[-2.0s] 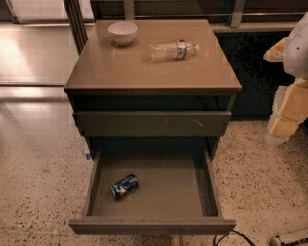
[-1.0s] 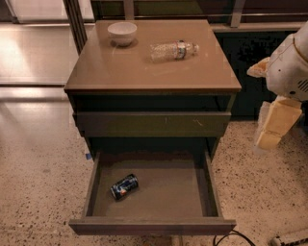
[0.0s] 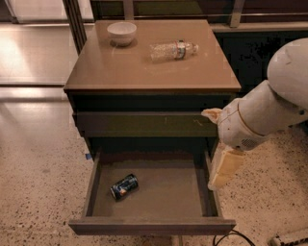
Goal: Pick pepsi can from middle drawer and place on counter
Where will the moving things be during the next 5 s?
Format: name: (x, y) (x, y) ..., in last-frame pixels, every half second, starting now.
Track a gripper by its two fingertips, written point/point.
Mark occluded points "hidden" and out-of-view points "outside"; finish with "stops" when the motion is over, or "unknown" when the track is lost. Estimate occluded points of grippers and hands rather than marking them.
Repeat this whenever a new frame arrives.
robot gripper: (202, 113)/(211, 188) (194, 121)/(200, 196) (192, 123)/(197, 198) (186, 128)/(192, 198) (170, 136)/(181, 198) (157, 139)/(169, 199) (152, 140)/(164, 197) (141, 146)/(154, 201) (128, 159)/(141, 211) (128, 159)/(141, 211) (127, 159)/(139, 208)

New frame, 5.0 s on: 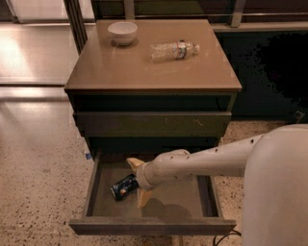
robot gripper: (127, 159)/(139, 208) (127, 159)/(138, 207) (126, 160)/(137, 207) (123, 158)/(135, 203) (123, 157)/(135, 201) (122, 159)/(135, 203) (120, 161)/(134, 204) (120, 168)/(130, 198) (121, 174)/(125, 191) (121, 174)/(125, 191) (119, 172)/(124, 189)

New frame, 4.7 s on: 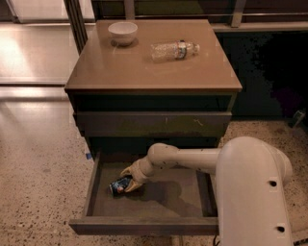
blue pepsi can: (122, 185) (119, 182) (116, 179) (112, 174) (108, 167) (110, 157) (113, 137) (118, 116) (126, 107) (117, 87) (112, 63)
robot gripper: (121, 174)/(125, 191) (118, 171)/(123, 188) (114, 168)/(121, 185) (110, 163)/(117, 180) (106, 155)/(115, 173) (107, 145)/(116, 164) (109, 124)/(119, 144) (113, 104)/(124, 124) (121, 95)/(132, 115) (111, 73)/(124, 96) (104, 48)/(121, 72)

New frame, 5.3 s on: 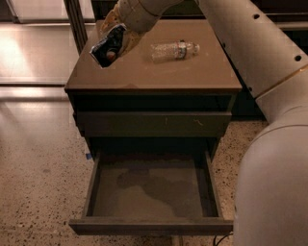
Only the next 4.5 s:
blue pepsi can: (110, 46) (119, 42) (129, 49) (132, 57) (129, 61) (128, 69) stops
robot gripper: (101, 31)/(121, 54) (112, 27)/(129, 50) (124, 36)/(137, 56) (129, 44)/(139, 64) (127, 49)/(134, 69) (126, 55)/(135, 75) (126, 58)/(135, 78) (125, 57)/(134, 77) (124, 55)/(133, 75) (122, 41)/(144, 86)

